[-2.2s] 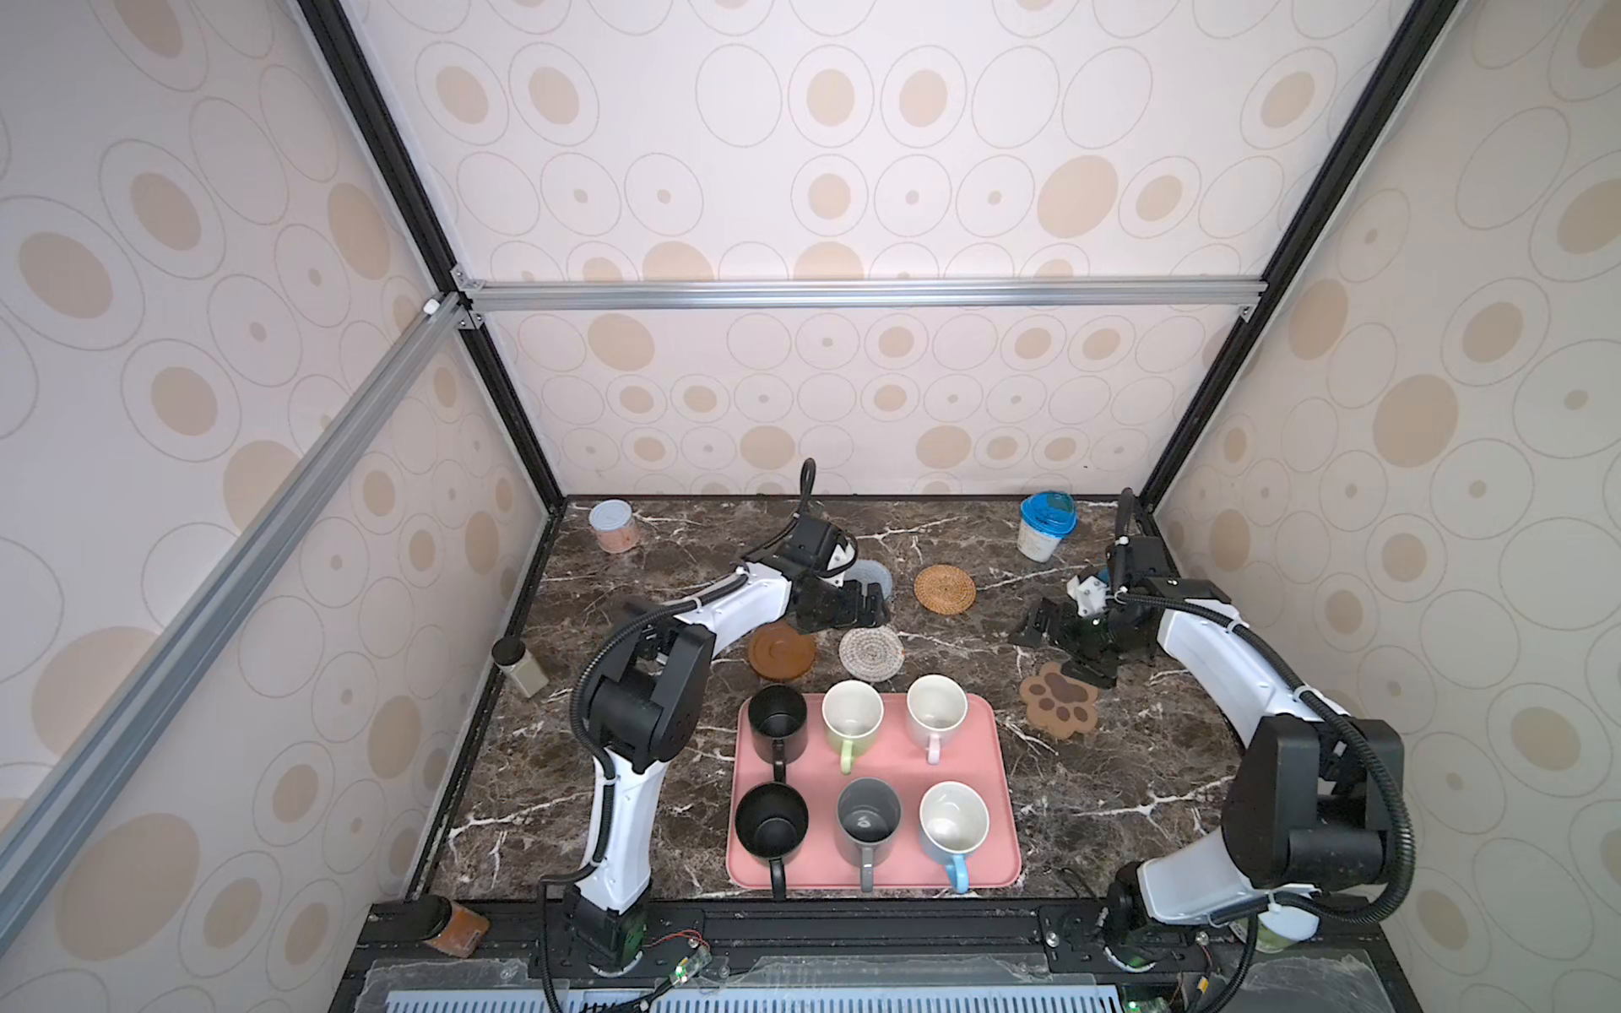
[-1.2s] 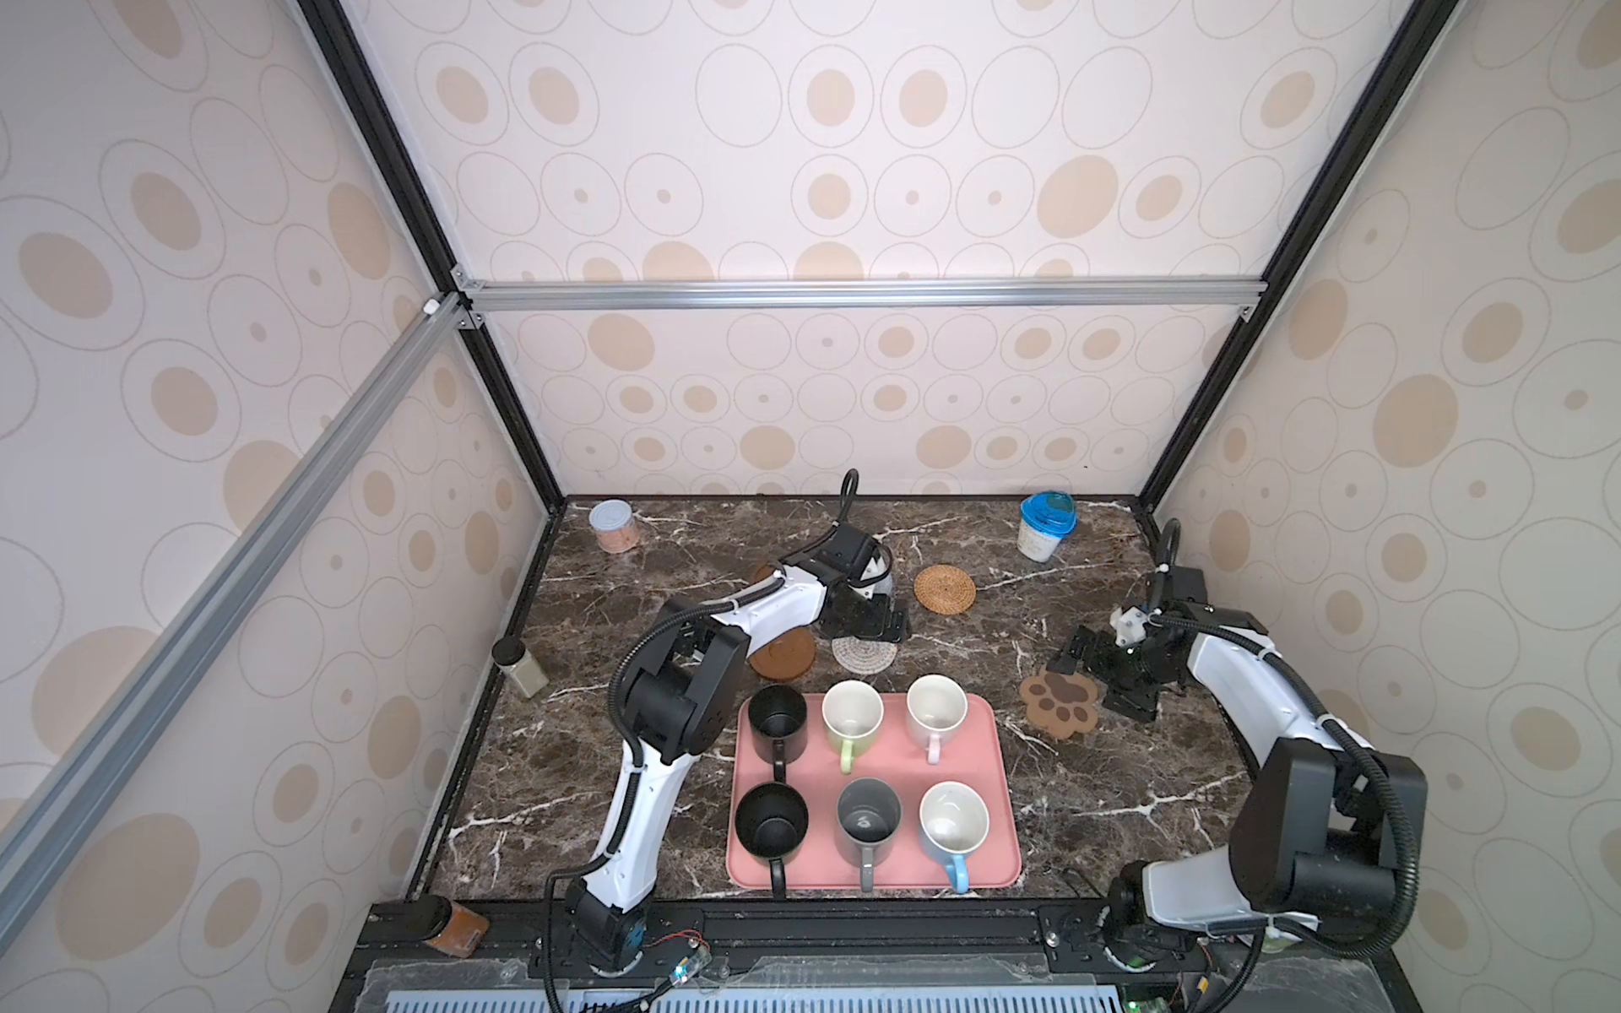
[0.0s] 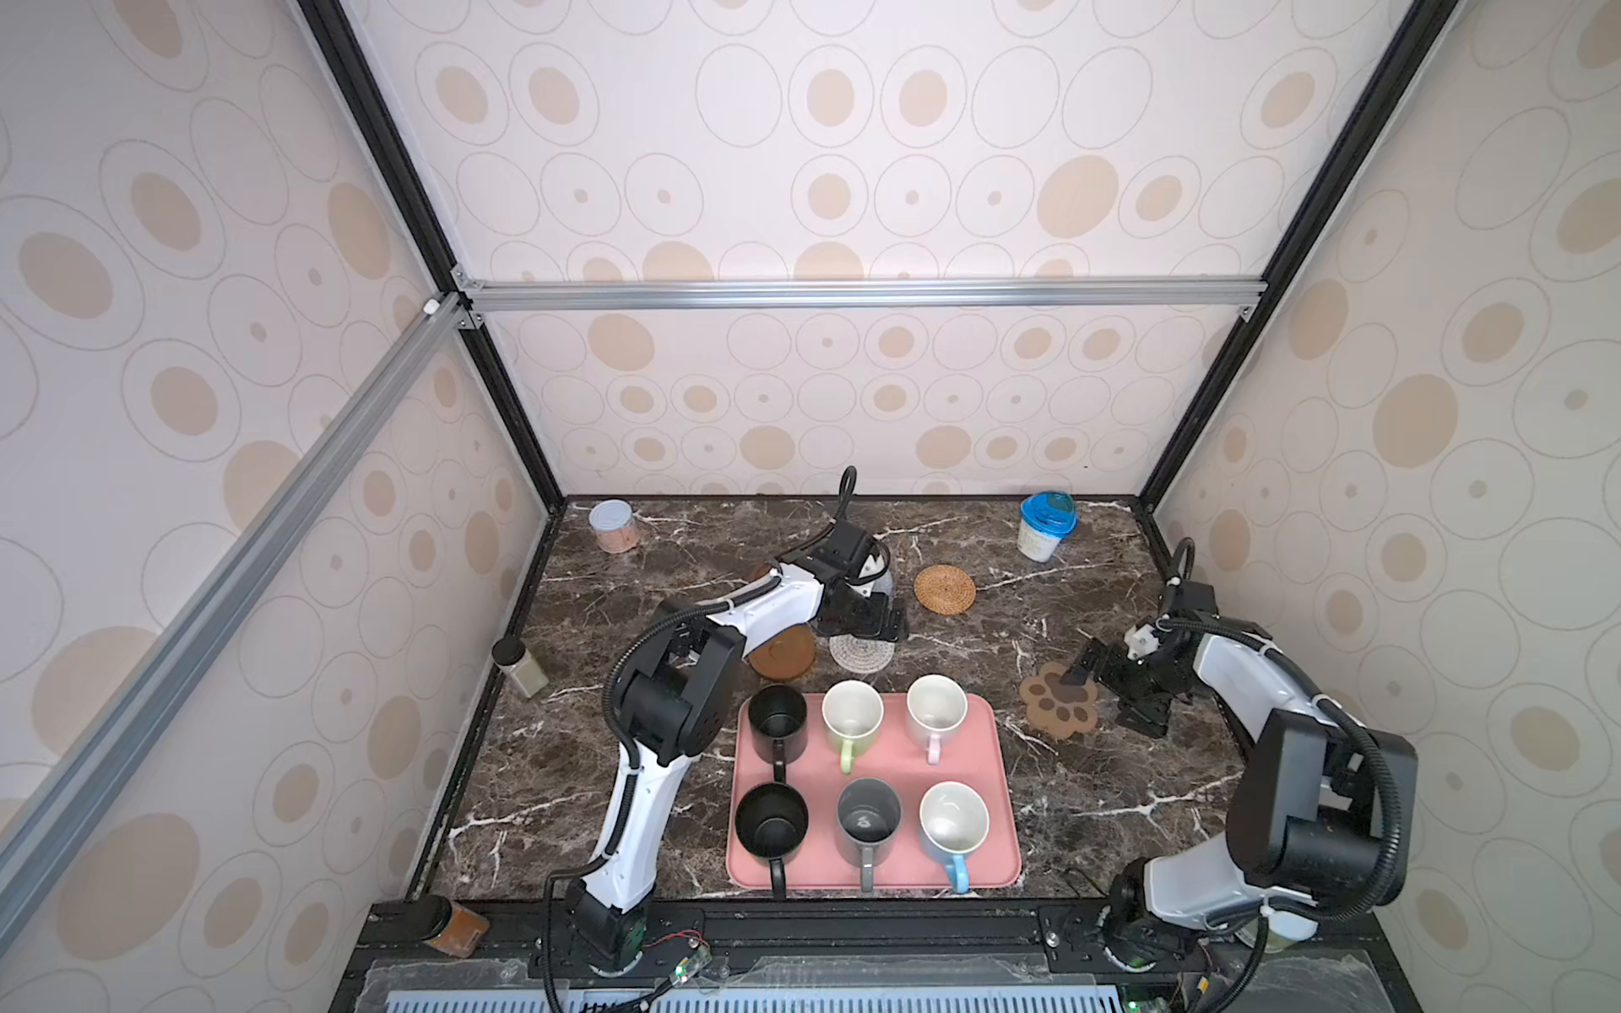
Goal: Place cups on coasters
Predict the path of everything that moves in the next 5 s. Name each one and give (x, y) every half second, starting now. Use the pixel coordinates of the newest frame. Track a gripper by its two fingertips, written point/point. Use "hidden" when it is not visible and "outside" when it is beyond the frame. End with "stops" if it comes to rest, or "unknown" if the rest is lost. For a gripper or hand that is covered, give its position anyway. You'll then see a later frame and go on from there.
brown paw-shaped coaster: (1061, 702) (1061, 702) (1058, 700) (1048, 692) (1033, 681) (1023, 674) (1022, 672) (1010, 667) (989, 655) stops
right gripper: (1117, 722)/(1064, 681) (1110, 724)/(1059, 683) (1101, 723)/(1052, 682) (1088, 716)/(1047, 674) (1074, 707)/(1044, 661) (1064, 702)/(1033, 658) (1059, 704)/(1030, 661) (1048, 700)/(1020, 658) (1028, 680)/(1001, 644) (1023, 664)/(994, 635) (1022, 652)/(991, 628)

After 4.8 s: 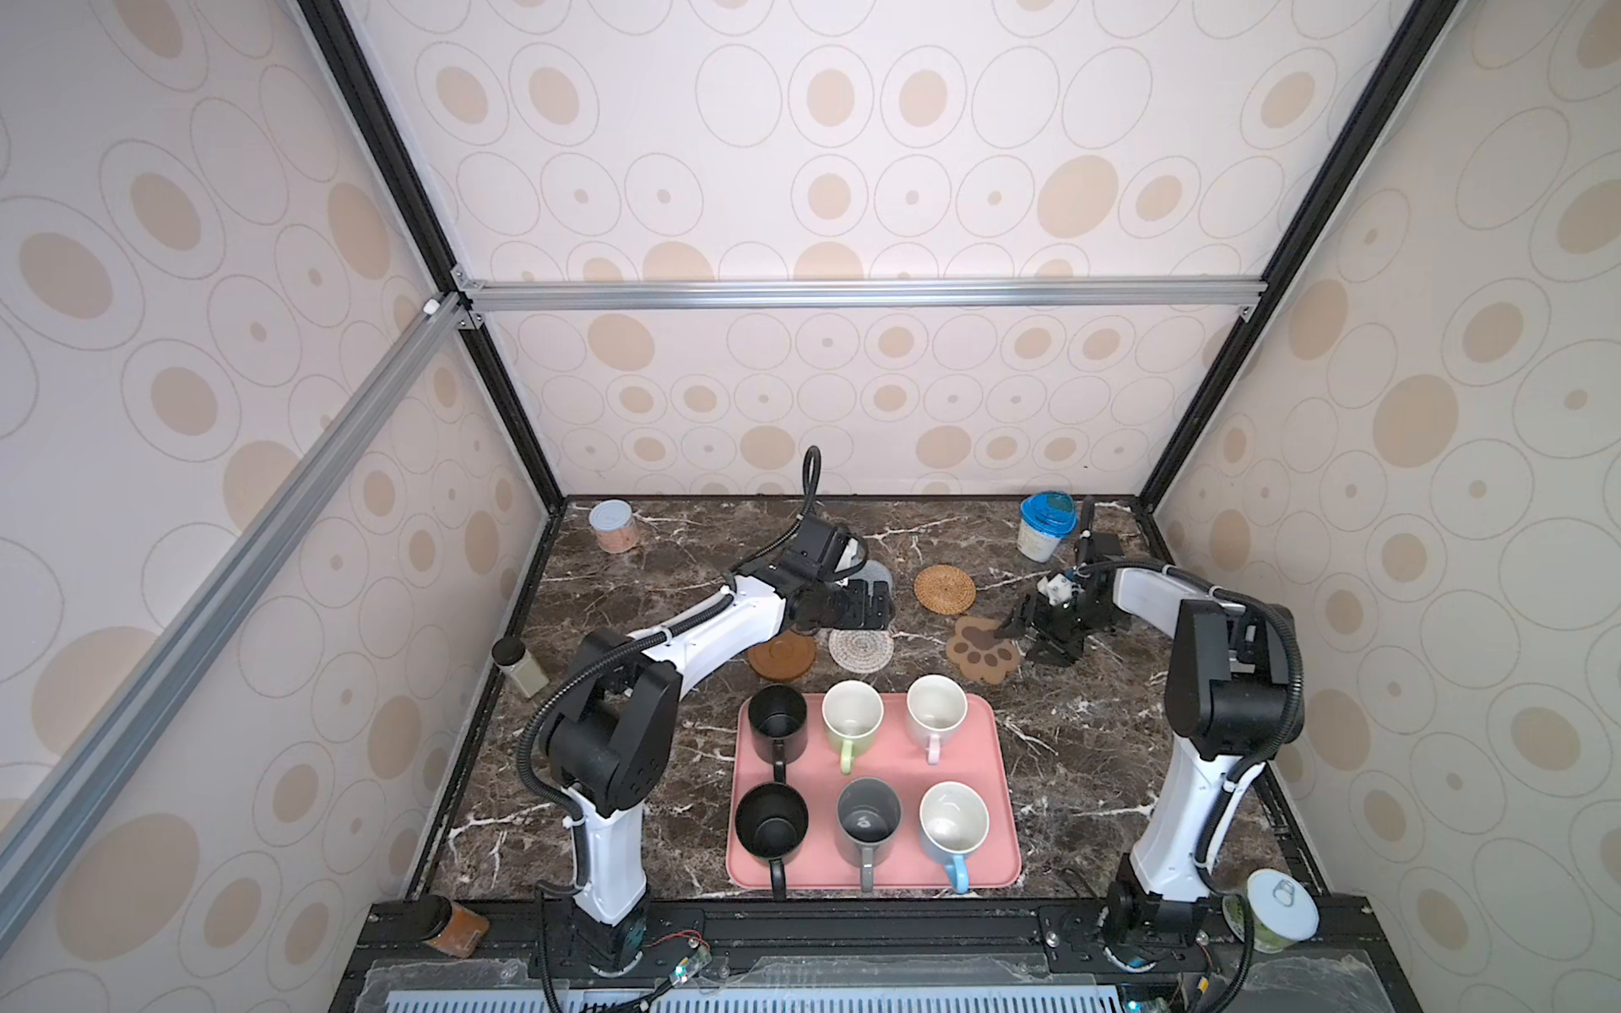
right gripper: (1026, 656)/(995, 631) (1016, 646)/(985, 623) (998, 643)/(968, 623) (995, 641)/(968, 620) (1000, 631)/(978, 608) (988, 623)/(963, 595) (984, 615)/(958, 587) (981, 609)/(955, 581) (976, 606)/(951, 578) (973, 605)/(950, 577) (994, 611)/(969, 584)

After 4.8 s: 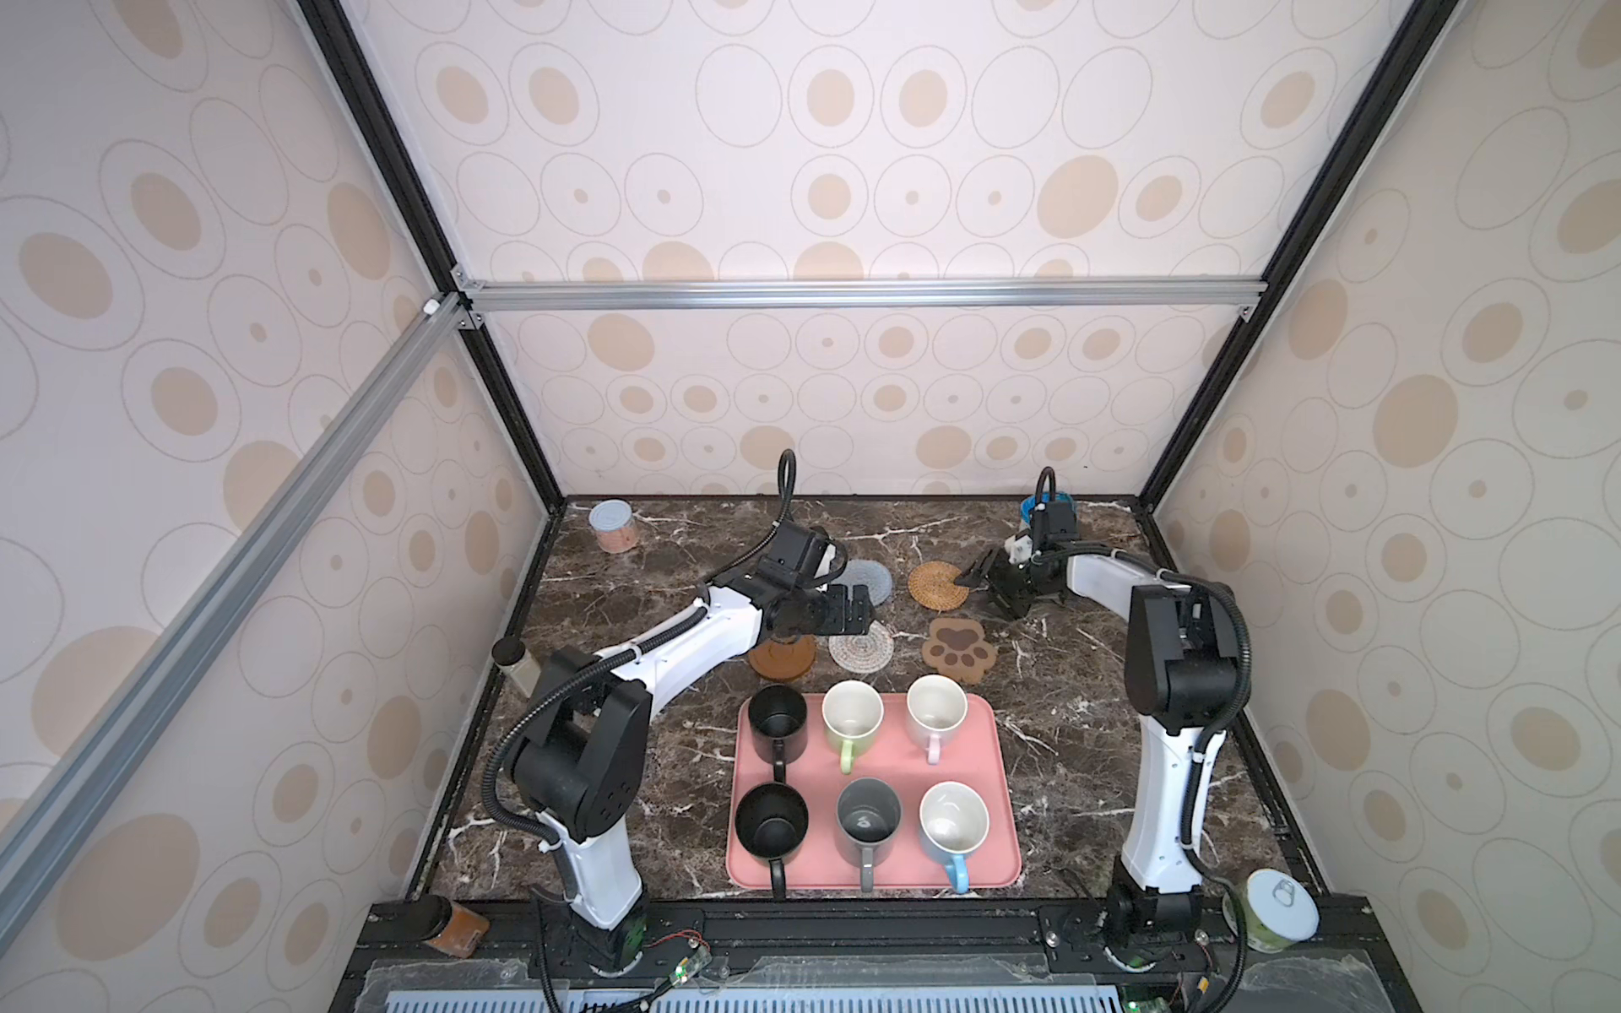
left gripper: (869, 633)/(871, 598) (847, 630)/(844, 594) (823, 637)/(818, 600) (799, 666)/(794, 627) (795, 684)/(787, 644) stops
right gripper: (983, 608)/(957, 580) (1010, 615)/(986, 591) (1007, 642)/(992, 619) (978, 701)/(974, 677) (950, 739)/(950, 713) (929, 753)/(931, 726) (928, 757)/(936, 737) (928, 760)/(941, 745) stops

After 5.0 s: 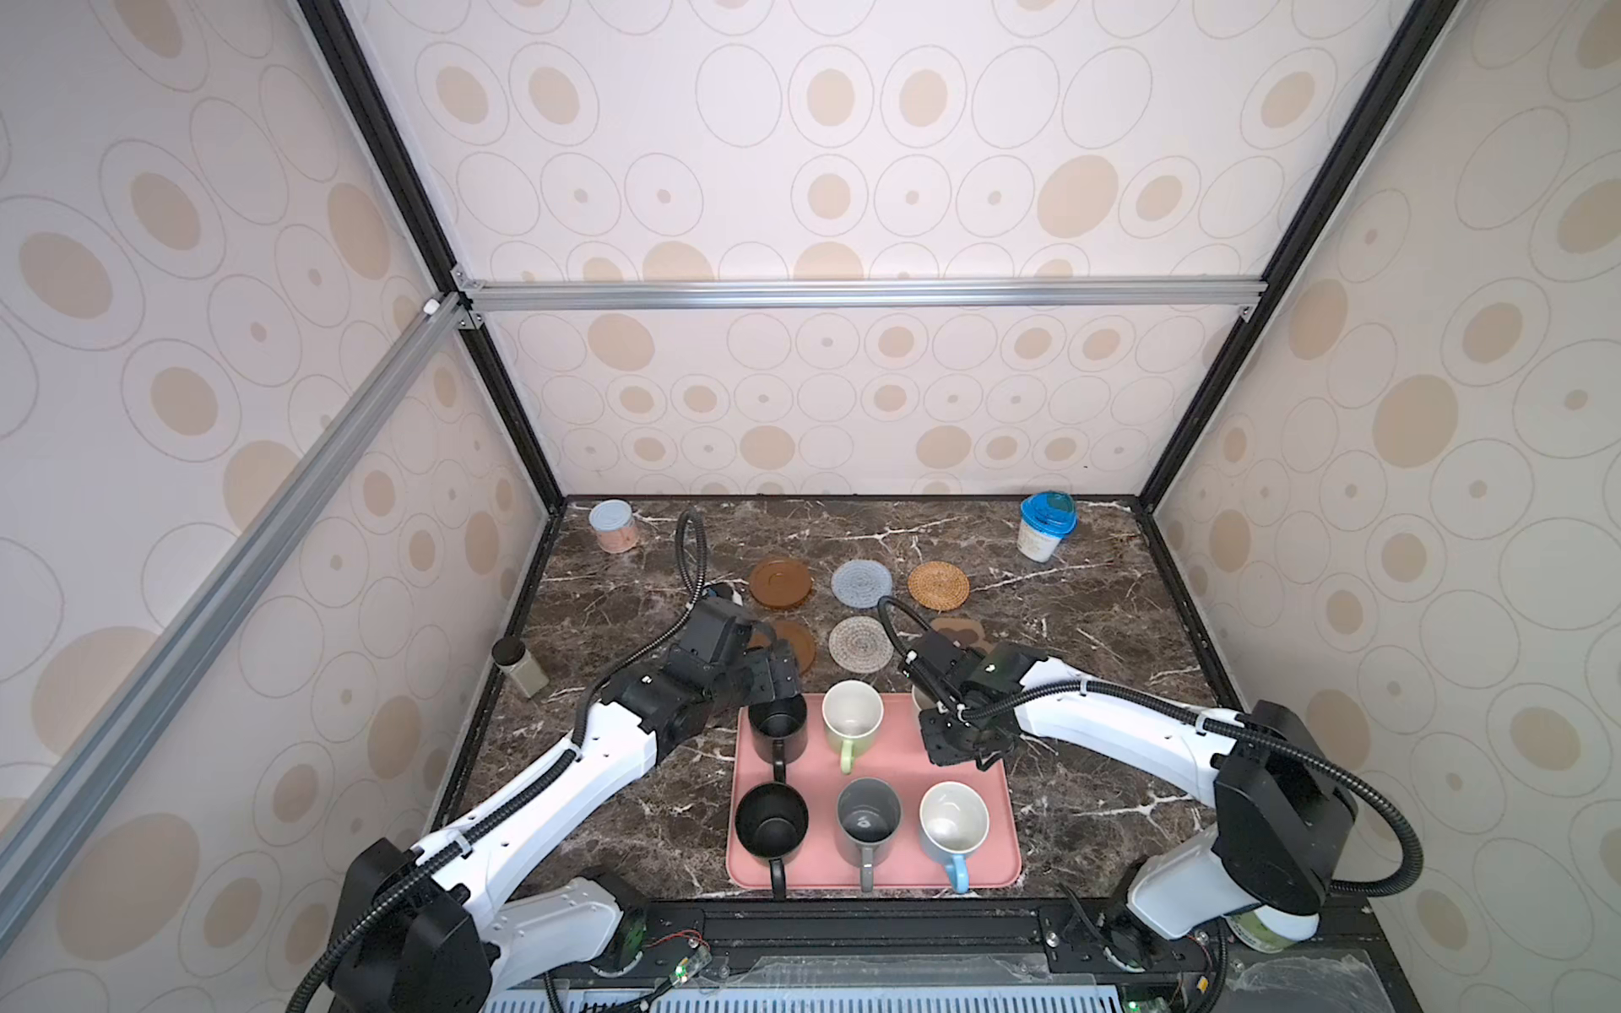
pale pink mug: (942, 707) (944, 705) (940, 692) (934, 672) (938, 648) (944, 608) (944, 571) stops
right gripper: (935, 762)/(945, 755) (938, 764)/(948, 756) (940, 754)/(950, 747) (940, 733)/(950, 726) (947, 705)/(957, 697) (957, 652)/(967, 644) (959, 605)/(969, 597) (957, 595)/(967, 587) stops

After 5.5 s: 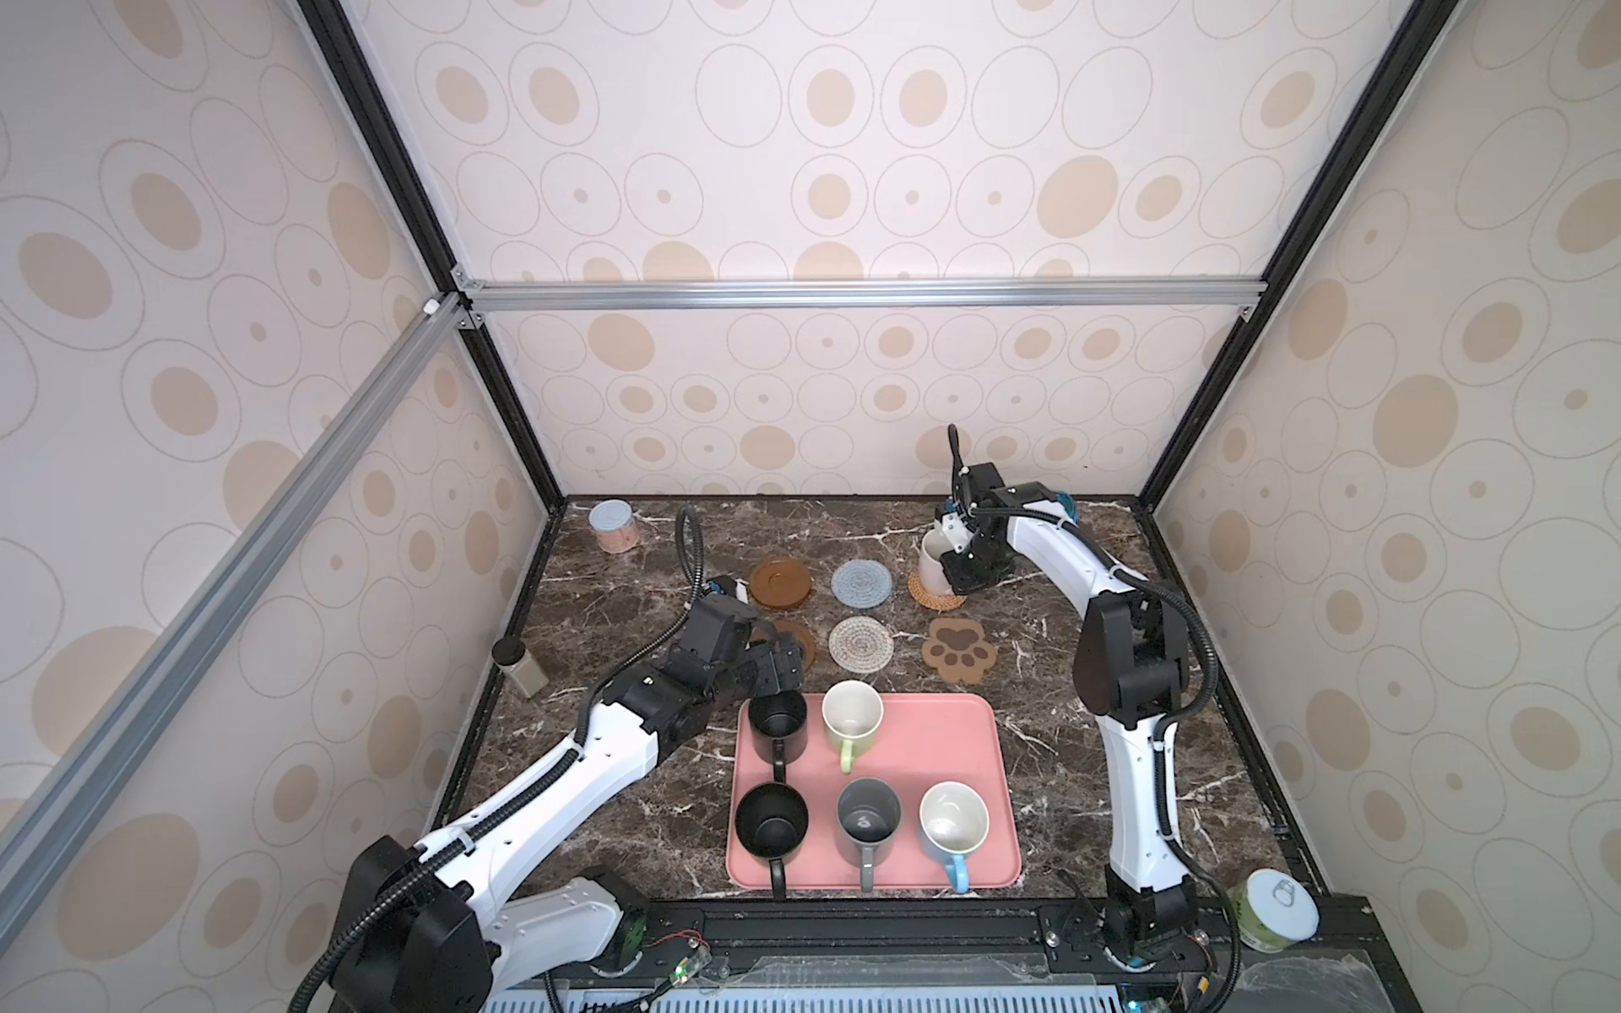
left gripper: (800, 686)/(795, 646) (800, 686)/(795, 646) (800, 686)/(795, 646) (799, 686)/(794, 646) (798, 686)/(793, 646) (798, 688)/(791, 647) (795, 689)/(787, 648) (772, 689)/(762, 648) (754, 689)/(743, 648) stops
right gripper: (957, 593)/(968, 585) (962, 593)/(974, 585) (979, 587)/(991, 579) (1005, 620)/(1009, 604) (1002, 656)/(1002, 635) (952, 699)/(952, 675) (900, 733)/(900, 706) (863, 750)/(864, 722) (844, 762)/(856, 742) (846, 766)/(864, 753) (856, 765)/(871, 755)

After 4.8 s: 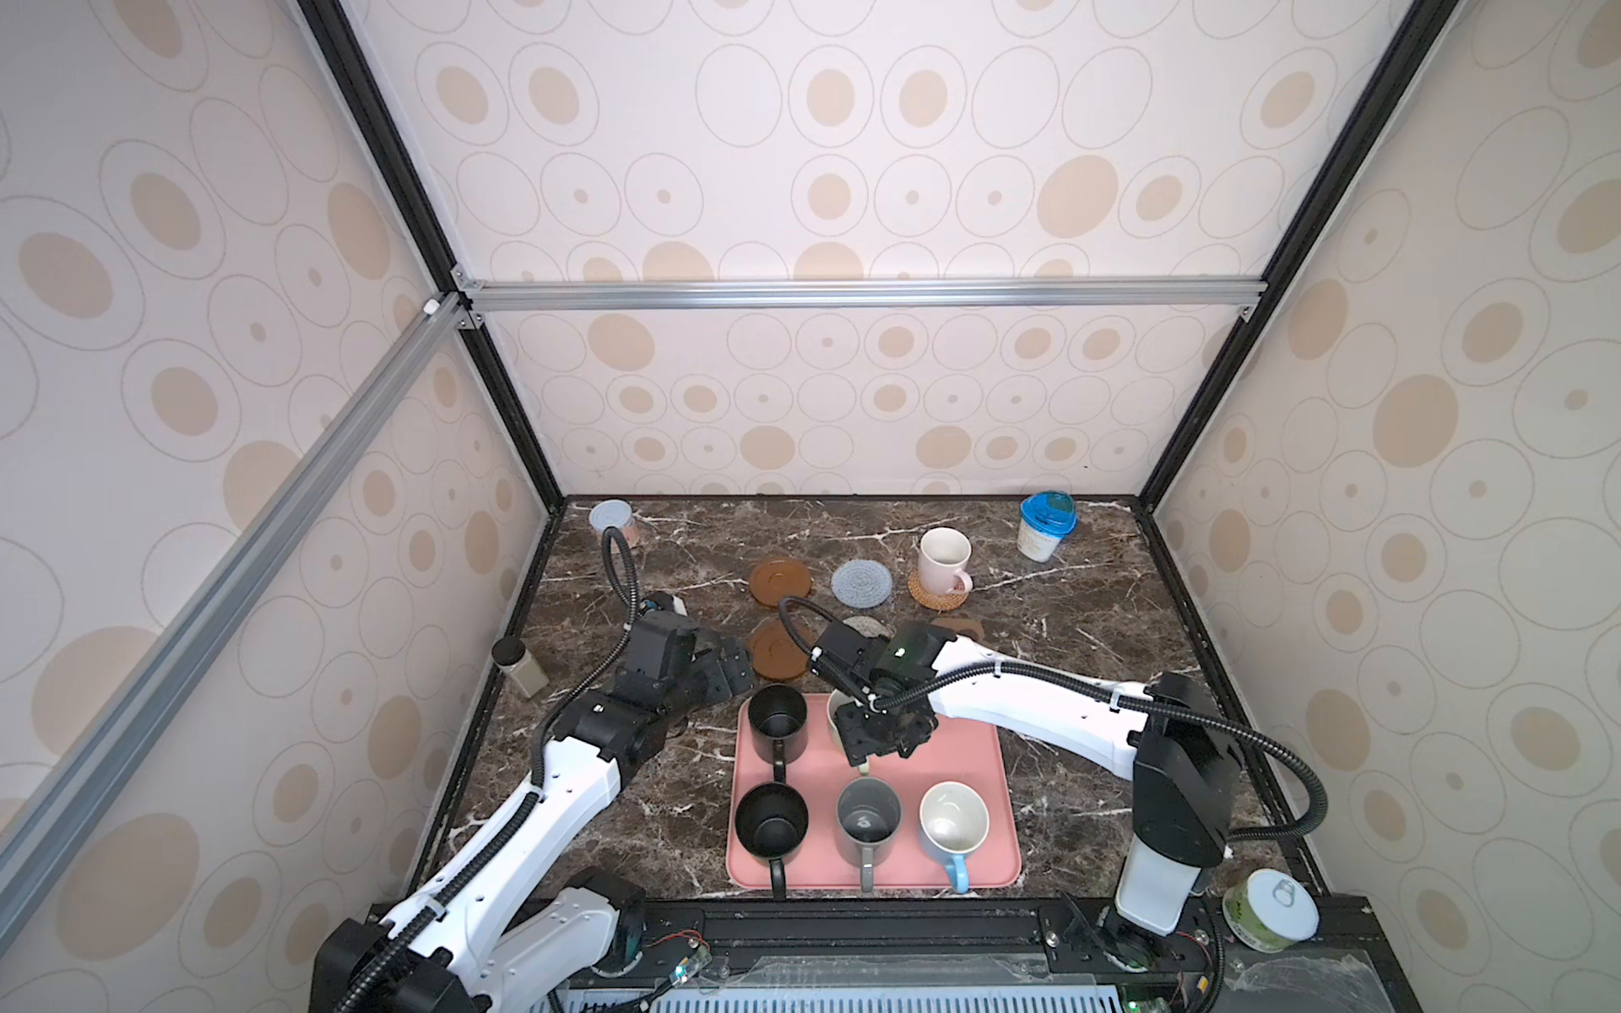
light green mug: (854, 722) (859, 716) (860, 713) (861, 712) (859, 701) (857, 664) (859, 605) (859, 572) (859, 557) stops
right gripper: (851, 765)/(869, 755) (862, 765)/(874, 755) (865, 765)/(875, 757) (866, 765)/(876, 757) (865, 755)/(875, 748) (866, 717)/(876, 710) (871, 651)/(881, 643) (869, 605)/(879, 598) (869, 590)/(879, 582) stops

